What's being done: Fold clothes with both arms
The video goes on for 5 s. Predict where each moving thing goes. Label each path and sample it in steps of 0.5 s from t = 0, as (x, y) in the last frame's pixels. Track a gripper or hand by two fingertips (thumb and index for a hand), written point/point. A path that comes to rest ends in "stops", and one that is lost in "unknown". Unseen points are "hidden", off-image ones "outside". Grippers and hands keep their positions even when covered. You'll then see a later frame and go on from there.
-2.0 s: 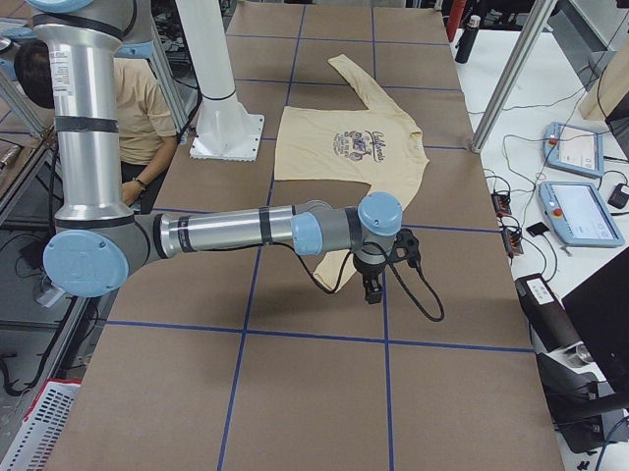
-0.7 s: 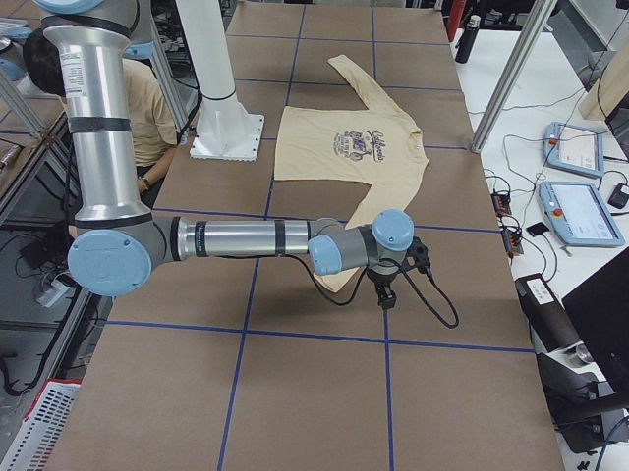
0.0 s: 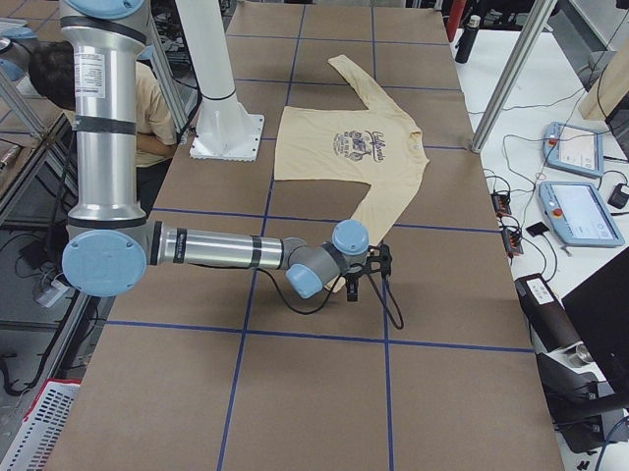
pale yellow long-sleeved shirt: (358, 155) (358, 155) (358, 155) (358, 155) (358, 155) (358, 155) (358, 154) (359, 154) (356, 147) (355, 144) (353, 141)
robot's right gripper: (353, 266)/(354, 294) (341, 272)/(339, 299) (340, 276)/(338, 300) (339, 278)/(337, 297) (337, 278)/(335, 298) (335, 285)/(335, 291) (338, 276)/(338, 276) (365, 209)/(365, 209) (379, 125)/(378, 125) (382, 88)/(382, 88) (387, 87)/(387, 87)

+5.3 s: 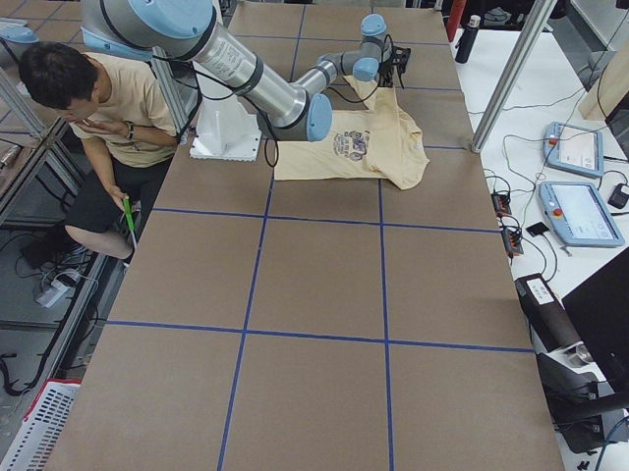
hand on the right: (85, 118)/(74, 123) (86, 118)/(76, 123) (87, 118)/(77, 123) (88, 118)/(78, 123) (89, 118)/(78, 123) (90, 119)/(82, 125) (92, 121)/(86, 127) (93, 127)/(88, 134) (93, 139)/(88, 146) (93, 151)/(88, 157) outside
robot's left gripper: outside outside/(350, 0) (349, 14)/(346, 20) (343, 33)/(340, 39) (345, 43)/(342, 49) (345, 51)/(342, 56) (342, 55)/(341, 58) (342, 55)/(340, 59) (342, 55)/(340, 59) (342, 56)/(340, 59) (343, 55)/(343, 55)
robot's right gripper: (390, 87)/(390, 87) (395, 73)/(392, 82) (397, 64)/(389, 83) (389, 81)/(380, 100) (387, 85)/(379, 105) (387, 85)/(379, 104) (382, 100)/(374, 121) (391, 122)/(380, 143) (386, 134)/(377, 156) (386, 134)/(377, 157) (385, 139)/(375, 162)

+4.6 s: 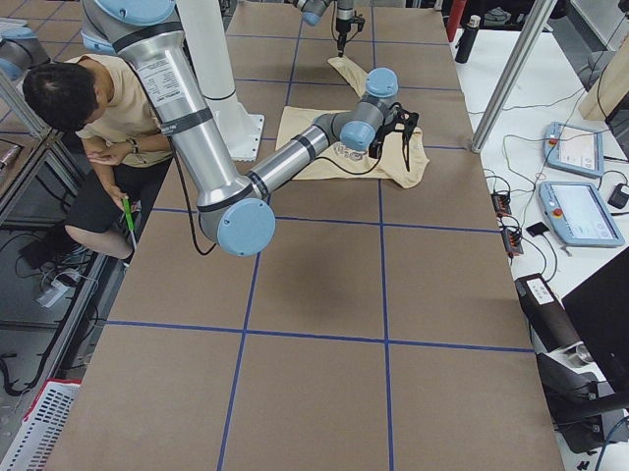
hand on the right: (93, 153)/(88, 160) outside outside outside outside outside outside outside outside (98, 117)/(84, 125) (99, 116)/(85, 123)
robot's left gripper: (341, 57)/(341, 58) (345, 53)/(345, 53) (359, 64)/(359, 64) (379, 95)/(379, 95) (396, 118)/(396, 118) (398, 134)/(398, 134) (395, 143)/(396, 143) (392, 141)/(400, 143) (375, 123)/(384, 126) (366, 100)/(371, 103) (365, 98)/(370, 101)
robot's right gripper: (386, 134)/(377, 157) (384, 143)/(375, 166) (377, 189)/(370, 214) (378, 247)/(377, 274) (377, 266)/(377, 294) (377, 267)/(376, 295) (376, 268)/(376, 296) (376, 253)/(374, 281) (358, 197)/(348, 220) (318, 161)/(304, 180) (295, 161)/(279, 177)

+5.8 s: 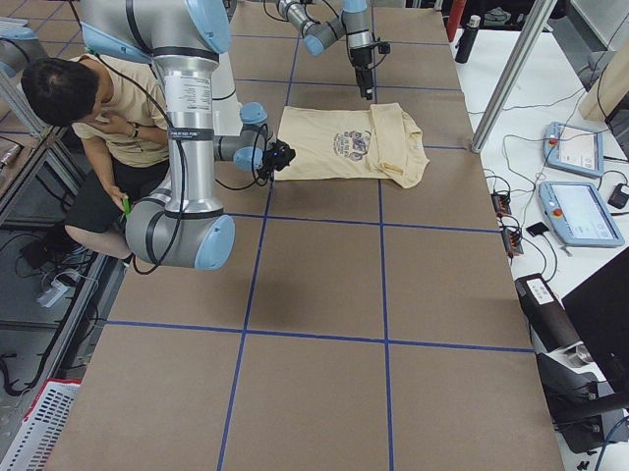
robot's left gripper: (365, 98)/(370, 101) (365, 98)/(370, 101) (365, 98)/(370, 101) (365, 98)/(370, 101) (364, 98)/(369, 101) (356, 95)/(362, 98) (317, 98)/(323, 104) (293, 106)/(299, 112) (286, 106)/(291, 111) stops
robot's right gripper: (287, 167)/(272, 181) (284, 169)/(270, 182) (283, 171)/(270, 183) stops

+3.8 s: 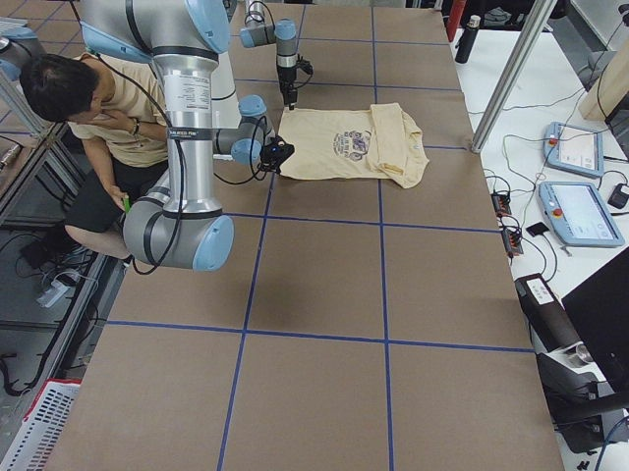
pale yellow long-sleeved shirt: (351, 144) (351, 144) (351, 144) (346, 143) (341, 142) (342, 142) (347, 143) (353, 143) (362, 143) (366, 144) (367, 144)
hand on the left: (127, 199)/(124, 210) (126, 199)/(123, 210) (126, 199)/(123, 210) (126, 199)/(122, 209) (126, 198)/(122, 208) (125, 199)/(122, 208) (124, 200)/(121, 210) (121, 201)/(118, 211) (115, 202)/(112, 213) (111, 202)/(108, 213) (108, 203)/(103, 213)
hand on the right: (101, 112)/(87, 122) (101, 115)/(89, 122) (100, 117)/(90, 123) (100, 129)/(93, 135) (100, 143)/(97, 150) (102, 155)/(100, 161) (105, 164)/(103, 170) (109, 172)/(107, 178) (113, 179)/(112, 184) stops
robot's left gripper: (288, 106)/(293, 111) (286, 106)/(290, 111) (287, 108)/(289, 110) (287, 105)/(287, 105) (281, 97)/(281, 97) (268, 91)/(268, 92) (286, 84)/(286, 85) (336, 86)/(336, 86) (367, 86)/(367, 86) (381, 93)/(381, 93) (386, 100)/(386, 100)
robot's right gripper: (279, 173)/(278, 173) (279, 173)/(278, 173) (279, 174)/(278, 174) (279, 174)/(278, 174) (269, 167)/(269, 167) (257, 158)/(257, 159) (278, 155)/(278, 155) (328, 155)/(327, 156) (367, 168)/(366, 168) (388, 177)/(387, 177) (392, 182)/(392, 182)

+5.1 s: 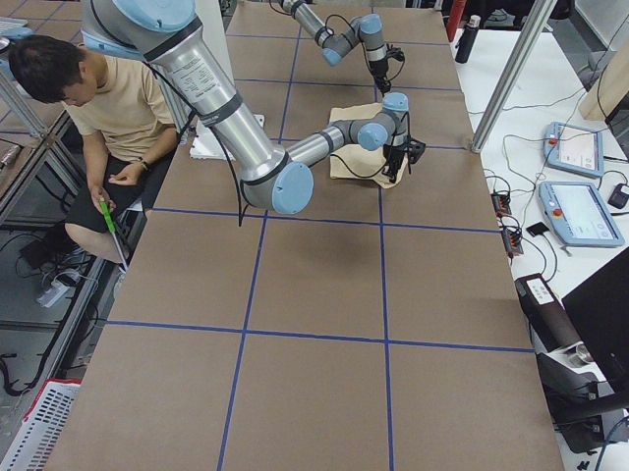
pale yellow long-sleeved shirt: (368, 144) (368, 144) (368, 144) (368, 144) (368, 144) (368, 144) (368, 144) (368, 144) (368, 144) (364, 146) (348, 153)
hand on the right: (112, 177)/(110, 182) (114, 183)/(112, 188) (117, 190)/(114, 194) (117, 194)/(115, 201) (117, 195)/(116, 206) (113, 195)/(114, 209) (110, 194)/(112, 205) (116, 197)/(119, 205) (122, 200)/(128, 205) stops
robot's left gripper: (386, 100)/(387, 100) (387, 101)/(387, 101) (386, 101)/(387, 103) (385, 96)/(389, 98) (384, 90)/(387, 92) (383, 88)/(386, 90) (382, 87)/(385, 88) stops
robot's right gripper: (393, 183)/(393, 183) (394, 182)/(393, 185) (400, 175)/(392, 184) (406, 157)/(394, 172) (373, 155)/(357, 171) (349, 164)/(333, 179) (344, 167)/(328, 181) (340, 168)/(329, 178) (335, 173)/(333, 175) (333, 173)/(332, 174) (298, 177)/(298, 177)

